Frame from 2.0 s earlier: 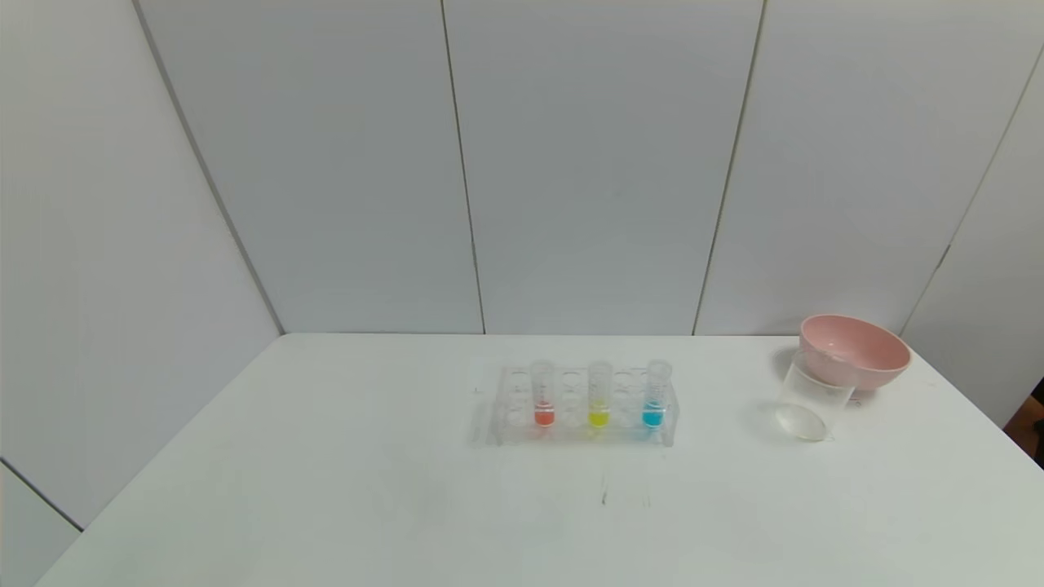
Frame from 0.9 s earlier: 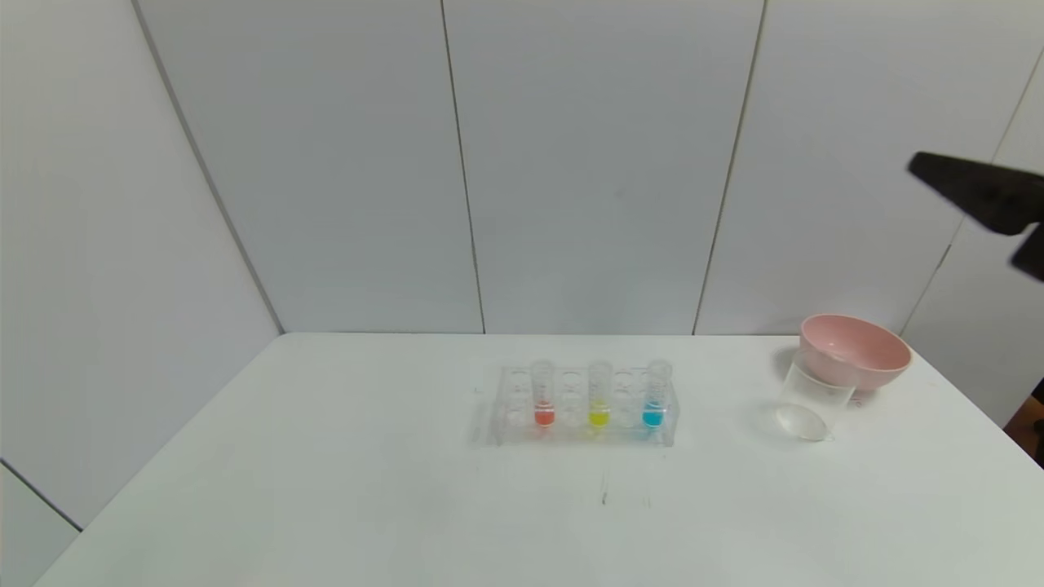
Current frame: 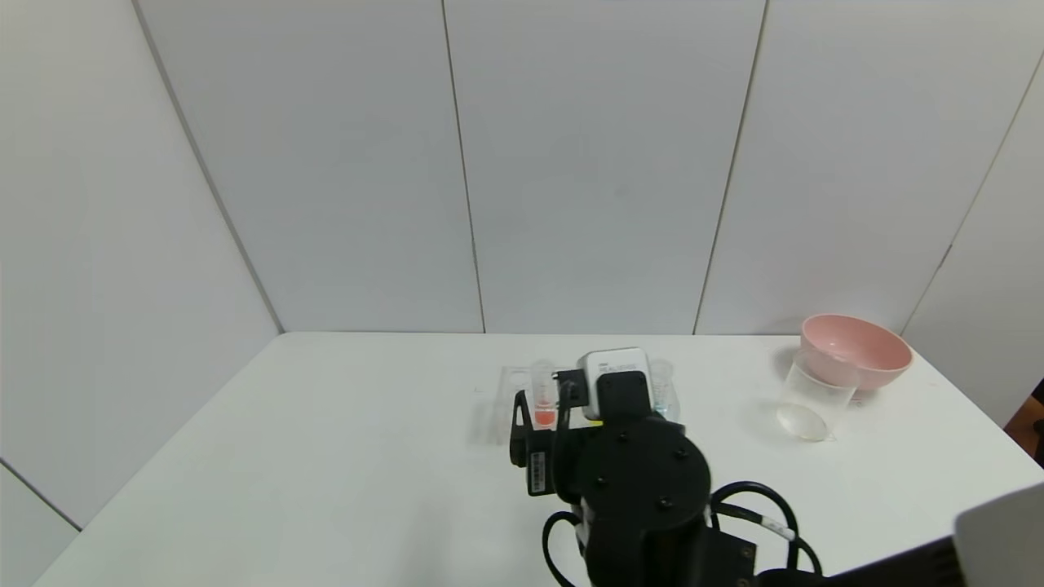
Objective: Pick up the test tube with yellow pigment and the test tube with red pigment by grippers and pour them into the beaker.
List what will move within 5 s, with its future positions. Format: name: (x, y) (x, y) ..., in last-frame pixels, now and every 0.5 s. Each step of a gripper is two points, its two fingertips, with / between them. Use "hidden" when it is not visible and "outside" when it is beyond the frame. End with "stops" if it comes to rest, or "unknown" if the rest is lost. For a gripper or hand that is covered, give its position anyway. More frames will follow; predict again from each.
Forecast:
test tube with red pigment: (543, 396) (543, 396) hidden hidden hidden hidden hidden hidden hidden (1003, 328) (987, 339)
robot's right gripper: (529, 395)/(625, 387) (492, 401)/(575, 394) (510, 387)/(582, 384) (520, 384)/(577, 382) (537, 382)/(556, 381) (537, 375)/(556, 374) (535, 331)/(555, 331) (566, 269)/(590, 271) (789, 255)/(814, 257) (969, 286)/(993, 284) (959, 336)/(981, 325)

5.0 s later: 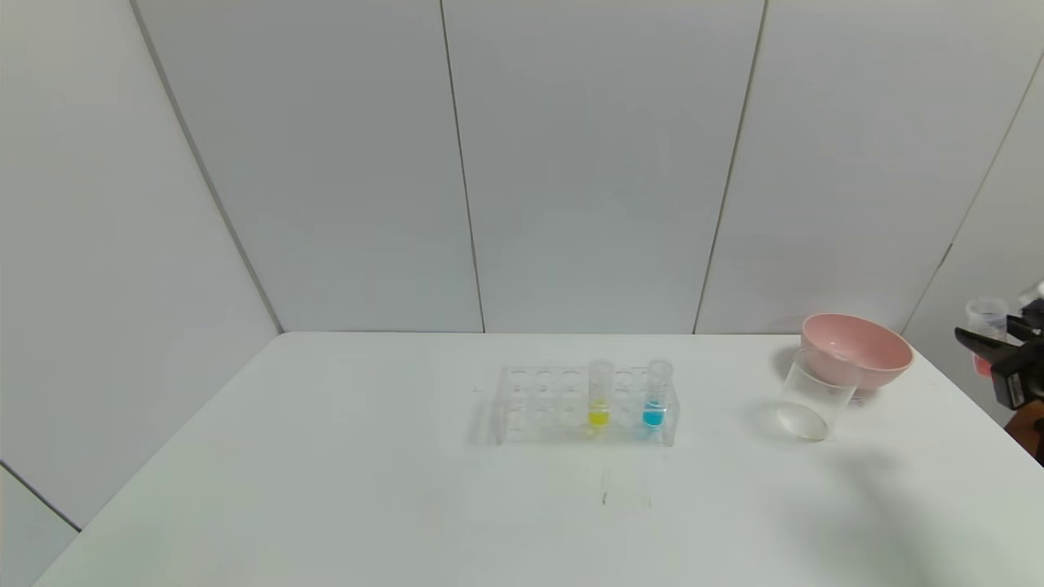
test tube with red pigment: (987, 339) (936, 336) (918, 336) (901, 336) (889, 336) (883, 336) (880, 334) (876, 334) (875, 331) (874, 328) (870, 321)
robot's right gripper: (959, 336)/(981, 325) (904, 335)/(920, 320) (902, 337)/(914, 320) (882, 334)/(892, 316) (880, 336)/(886, 317) (875, 340)/(880, 321) (873, 339)/(876, 321) (873, 341)/(875, 322) (870, 337)/(872, 319) (871, 334)/(873, 316) (868, 328)/(871, 309)

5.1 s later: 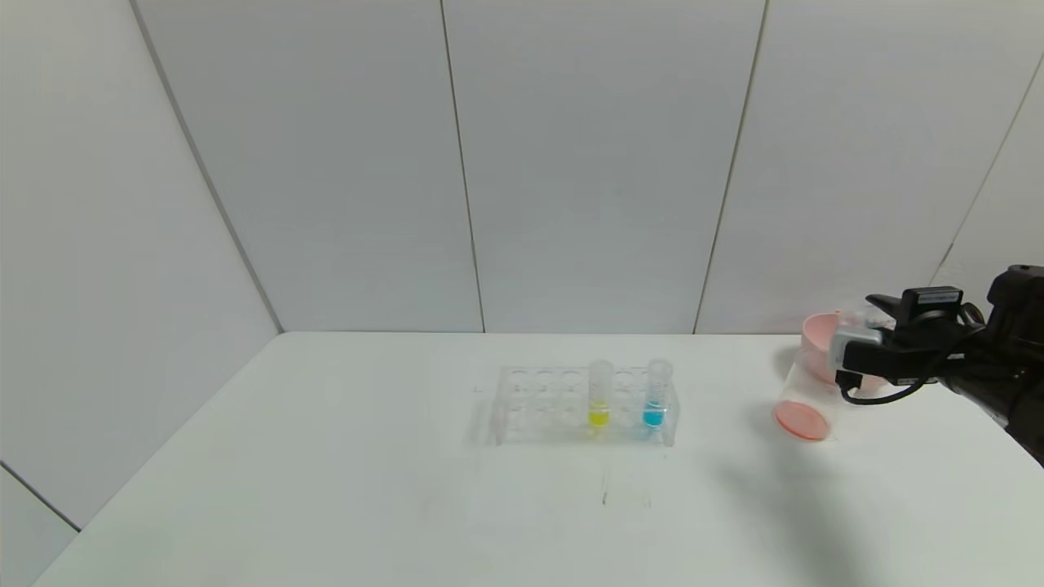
test tube with red pigment: (869, 320) (882, 277) (895, 282) (905, 299) (846, 337) stops
robot's right gripper: (867, 324)/(870, 306) (869, 283)/(885, 267) (875, 265)/(896, 261) (882, 287)/(903, 286) (857, 301)/(908, 300) (878, 258)/(948, 260) (836, 253)/(916, 251) (722, 395)/(806, 373) (610, 438)/(696, 414) (576, 422)/(652, 406) (571, 390)/(643, 381)

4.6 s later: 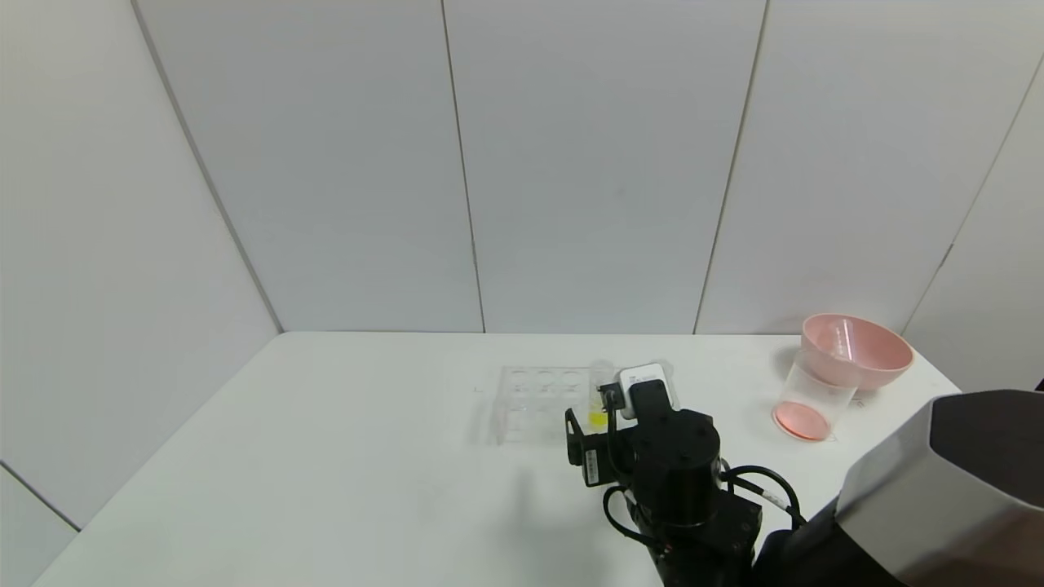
test tube with yellow pigment: (599, 396) (599, 396) hidden hidden hidden hidden (722, 287) (886, 285) (949, 308) (932, 299) (916, 307)
robot's right gripper: (575, 415)/(650, 401) (570, 391)/(642, 383) (587, 395)/(630, 392) (598, 388)/(616, 387) (596, 372)/(615, 371) (597, 311)/(618, 310) (711, 285)/(733, 283) (888, 275)/(911, 274) (938, 313)/(960, 304) (918, 303)/(938, 290) (893, 323)/(908, 308)

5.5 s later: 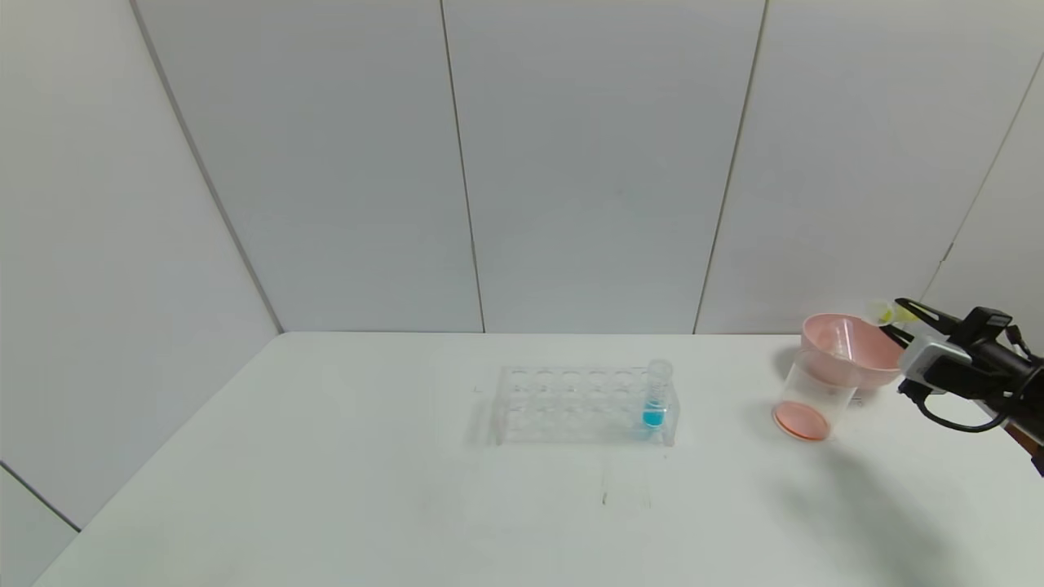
test tube with yellow pigment: (899, 316) (888, 315) (878, 314) (868, 313) (873, 313) (879, 311) (883, 307) (896, 293) (915, 276) (904, 301) (870, 341)
robot's right gripper: (883, 323)/(895, 307) (874, 324)/(885, 308) (871, 322)/(880, 306) (863, 322)/(871, 306) (871, 324)/(878, 308) (874, 323)/(881, 307) (877, 319)/(884, 303) (878, 316)/(886, 300) (905, 270)/(926, 257) (893, 290)/(914, 286) (875, 313)/(903, 310)

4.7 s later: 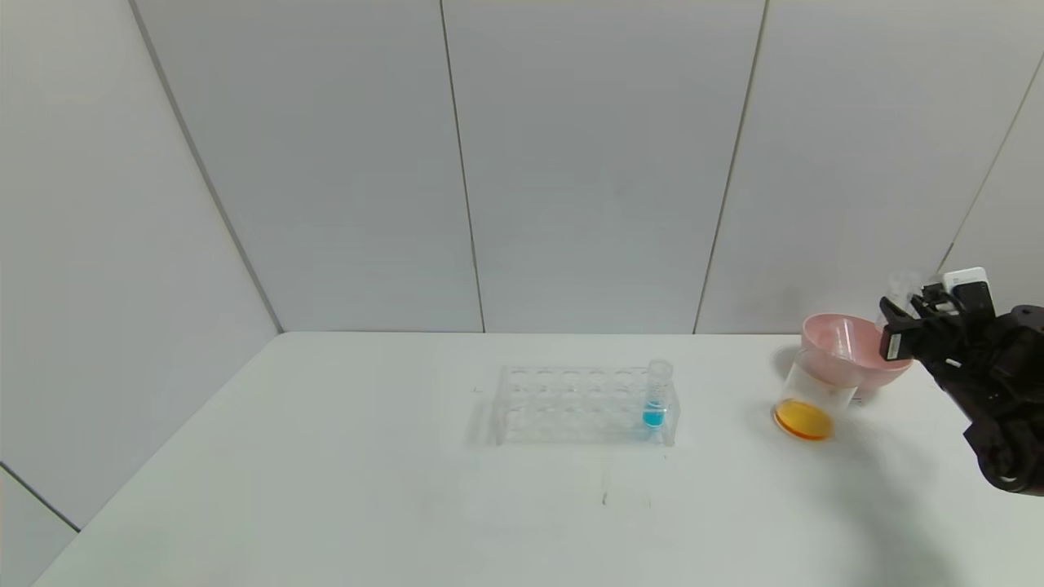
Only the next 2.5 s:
test tube with yellow pigment: (900, 310) (858, 354) stops
robot's right gripper: (886, 303)/(906, 300) (866, 315)/(906, 310) (865, 297)/(928, 289) (891, 252)/(972, 244) outside outside

